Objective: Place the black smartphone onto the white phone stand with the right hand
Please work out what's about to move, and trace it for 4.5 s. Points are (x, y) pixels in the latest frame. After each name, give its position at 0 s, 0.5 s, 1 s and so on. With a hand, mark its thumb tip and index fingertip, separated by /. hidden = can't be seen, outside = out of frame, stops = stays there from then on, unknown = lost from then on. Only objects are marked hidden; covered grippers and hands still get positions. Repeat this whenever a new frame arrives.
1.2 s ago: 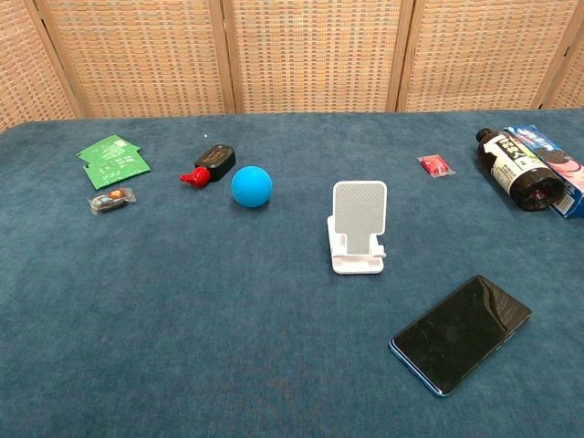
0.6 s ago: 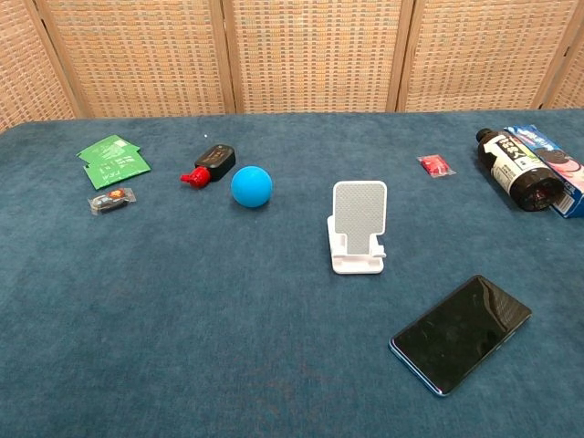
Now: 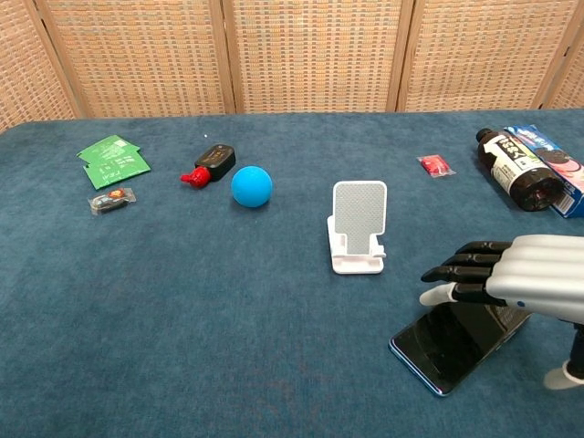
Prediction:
black smartphone: (461, 334) (461, 334) (462, 302) (437, 232) (386, 183) (382, 161) (383, 186) (377, 192) stops
right robot hand: (547, 381)/(422, 299) (523, 371)/(415, 303) (509, 329)/(415, 272) (487, 246)/(385, 207) (437, 182)/(333, 173) (413, 173)/(329, 179) (413, 198)/(337, 211) (412, 208)/(319, 222) (420, 189)/(312, 203) (518, 139)/(407, 72)

